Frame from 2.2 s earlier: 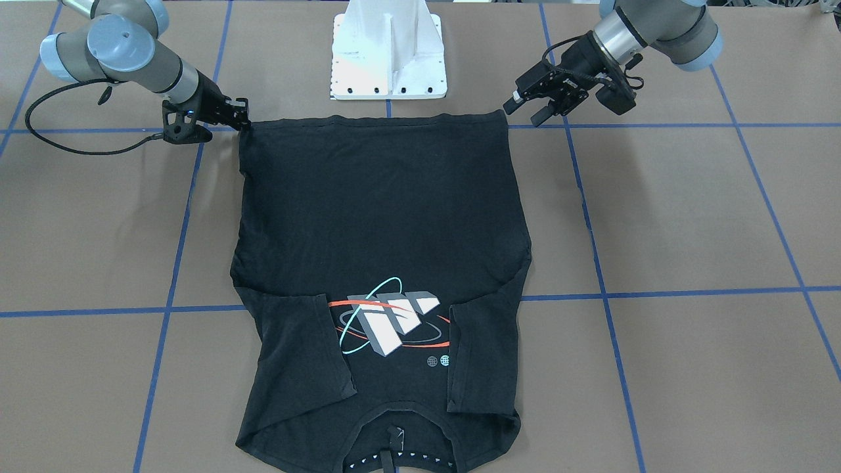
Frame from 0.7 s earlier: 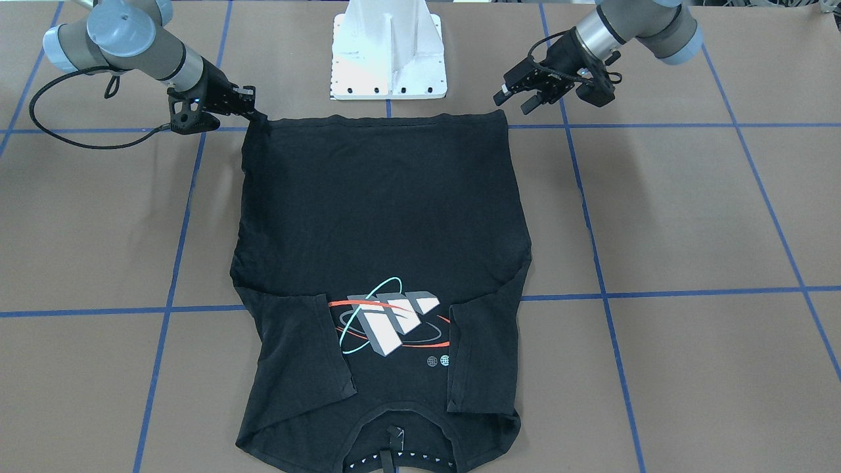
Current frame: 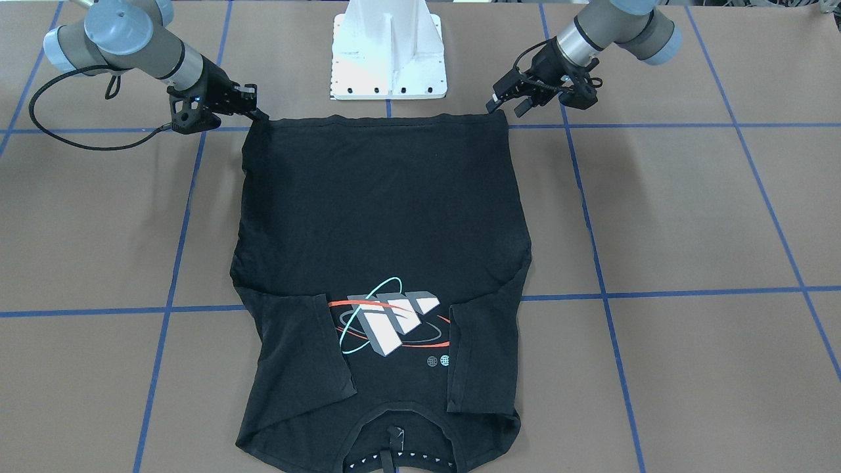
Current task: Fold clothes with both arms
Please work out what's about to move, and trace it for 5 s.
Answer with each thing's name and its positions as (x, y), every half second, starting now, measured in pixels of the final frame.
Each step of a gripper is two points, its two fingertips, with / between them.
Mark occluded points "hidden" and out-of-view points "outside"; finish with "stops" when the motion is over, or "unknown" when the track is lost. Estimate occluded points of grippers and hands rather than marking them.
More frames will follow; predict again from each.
black printed T-shirt: (381, 288) (381, 288) (381, 288) (381, 288) (381, 288) (381, 288) (379, 262) (376, 216) (374, 175) (378, 167) (381, 185)
robot's left gripper: (513, 117)/(487, 113) (511, 122)/(484, 119) (506, 122)/(480, 118) (505, 120)/(479, 117) (500, 121)/(479, 119) (489, 121)/(486, 120) (493, 104)/(492, 104) (493, 62)/(492, 61) (491, 0)/outside (497, 4)/(496, 3) (519, 29)/(518, 29)
robot's right gripper: (259, 117)/(259, 117) (257, 118)/(256, 118) (253, 118)/(253, 118) (254, 118)/(253, 118) (254, 118)/(254, 118) (254, 117)/(254, 118) (253, 108)/(252, 108) (230, 57)/(229, 57) (214, 8)/(213, 9) (225, 26)/(224, 26) (220, 74)/(219, 74)

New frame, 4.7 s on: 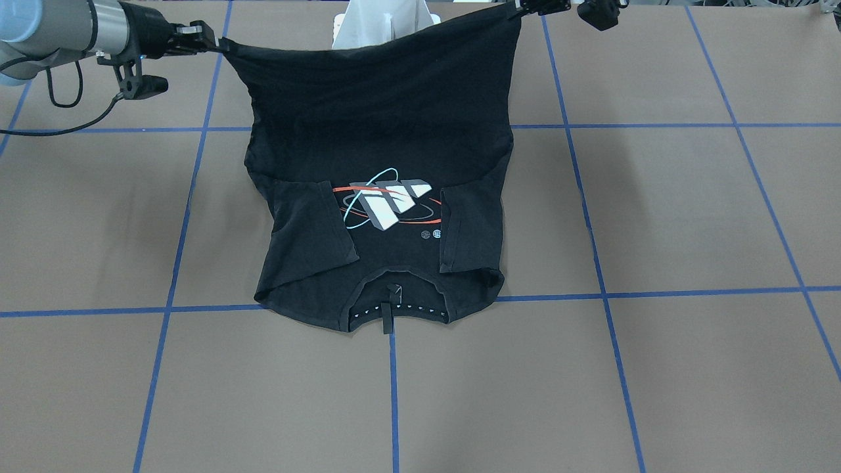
black printed T-shirt: (380, 175) (383, 195) (384, 213) (380, 229) (380, 234) (380, 237) (379, 241) stops
robot's left gripper: (507, 19)/(506, 18) (525, 53)/(524, 52) (528, 137)/(527, 136) (531, 175)/(530, 174) (533, 212)/(532, 212) (535, 249)/(534, 249) (540, 272)/(539, 272) (545, 276)/(544, 276) (538, 275)/(537, 275) (539, 272)/(531, 273) (553, 264)/(524, 265)
robot's right gripper: (228, 48)/(227, 48) (212, 108)/(211, 108) (195, 166)/(195, 166) (192, 206)/(192, 206) (197, 231)/(197, 231) (202, 261)/(202, 261) (197, 289)/(197, 289) (191, 300)/(191, 299) (205, 297)/(205, 297) (222, 290)/(221, 290) (227, 283)/(208, 277)

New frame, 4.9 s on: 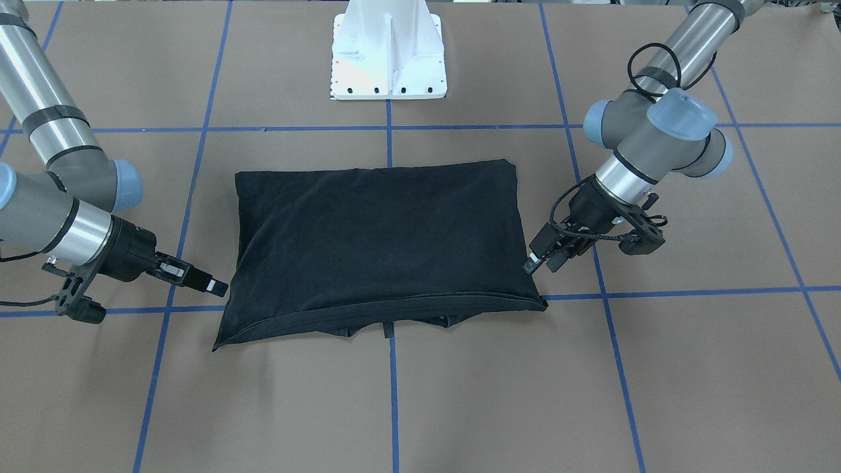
black printed T-shirt: (378, 247) (378, 247) (378, 247) (378, 247) (378, 247) (379, 245) (382, 226) (380, 208) (377, 190) stops
robot's left gripper: (551, 267)/(525, 268) (552, 258)/(523, 257) (548, 248)/(518, 246) (544, 241)/(513, 239) (544, 239)/(512, 237) (544, 239)/(513, 237) (543, 239)/(512, 237) (543, 239)/(511, 237) (538, 233)/(507, 231) (545, 215)/(516, 216) (557, 191)/(529, 194)
robot's right gripper: (227, 288)/(213, 283) (234, 240)/(207, 236) (251, 197)/(224, 195) (256, 187)/(228, 184) (259, 185)/(234, 183) (259, 180)/(255, 180) (283, 133)/(282, 133) (311, 65)/(309, 66) (318, 51)/(300, 59) (303, 74)/(276, 89) (299, 90)/(273, 105)

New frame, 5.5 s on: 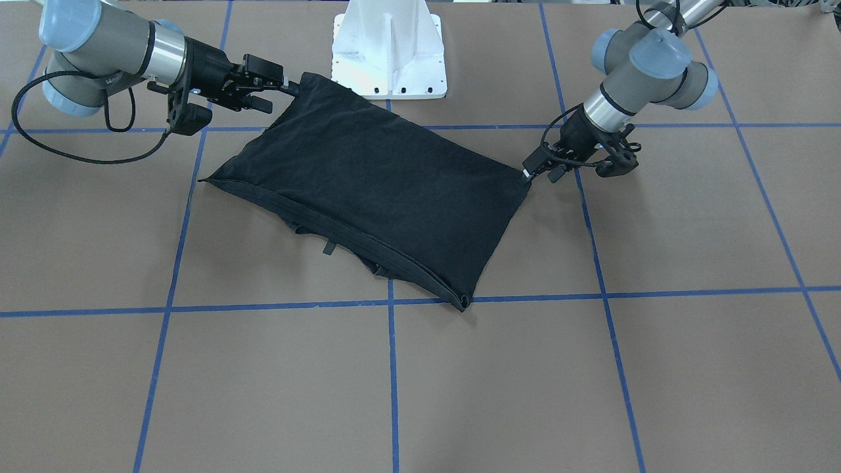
black printed T-shirt: (377, 189) (377, 189) (377, 189) (377, 189) (377, 189) (377, 189) (380, 193) (389, 206) (399, 220) (403, 241) (408, 263)
robot's left gripper: (548, 182)/(521, 185) (538, 178)/(510, 181) (529, 180)/(501, 184) (528, 180)/(501, 184) (527, 179)/(500, 183) (522, 181)/(501, 183) (510, 177)/(508, 177) (526, 196)/(525, 196) (527, 270)/(525, 270) (505, 341)/(503, 342) (501, 375)/(499, 376)
robot's right gripper: (300, 93)/(274, 108) (297, 95)/(271, 111) (296, 95)/(270, 111) (295, 96)/(269, 111) (294, 96)/(269, 112) (293, 98)/(267, 113) (290, 99)/(264, 115) (286, 102)/(260, 118) (281, 107)/(256, 122) (273, 113)/(248, 128) (264, 119)/(240, 134)

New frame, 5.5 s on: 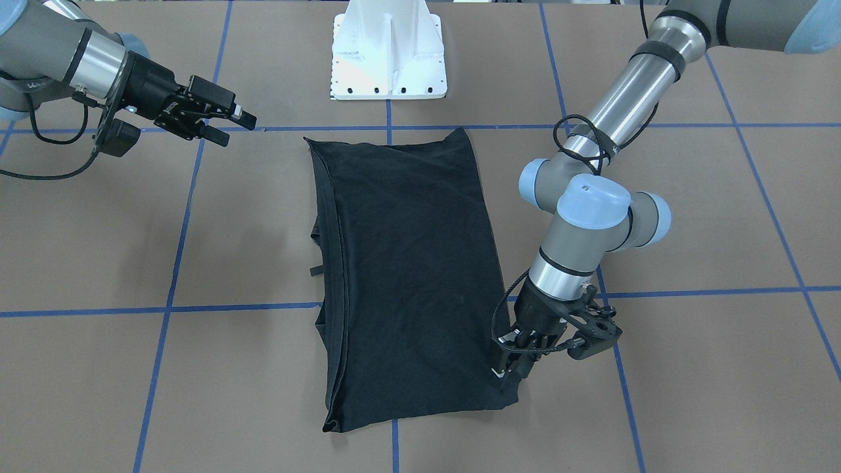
robot's left gripper: (518, 376)/(498, 383) (553, 348)/(516, 358) (570, 302)/(536, 305) (577, 281)/(544, 283) stops
robot's right gripper: (255, 126)/(230, 142) (270, 156)/(236, 172) (311, 172)/(268, 186) (336, 163)/(292, 173) (333, 165)/(290, 174) (329, 172)/(287, 180) (328, 173)/(286, 181) (321, 179)/(279, 187) (307, 185)/(264, 193) (305, 180)/(262, 188) (325, 174)/(282, 184)

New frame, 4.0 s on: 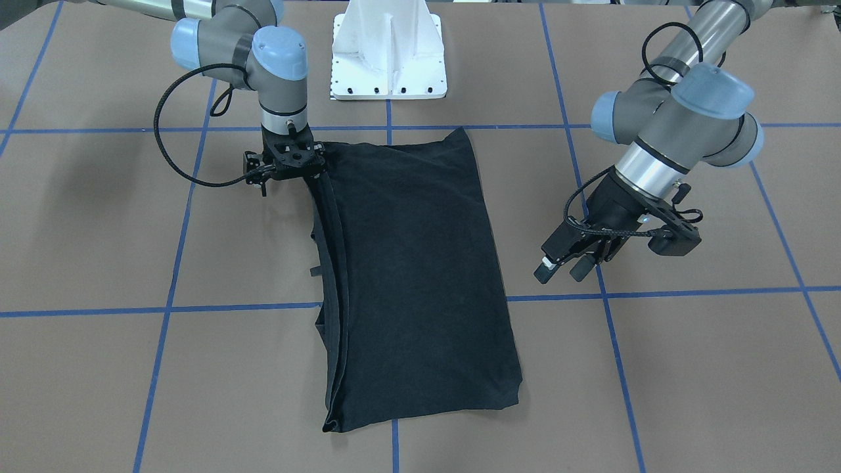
robot's right gripper: (307, 185)/(264, 193) (306, 179)/(262, 188) (326, 174)/(283, 184) (332, 173)/(290, 182) (326, 176)/(285, 185) (318, 183)/(276, 192) (307, 190)/(264, 198) (299, 193)/(256, 201) (305, 191)/(259, 200) (327, 190)/(283, 200) (330, 196)/(287, 205)

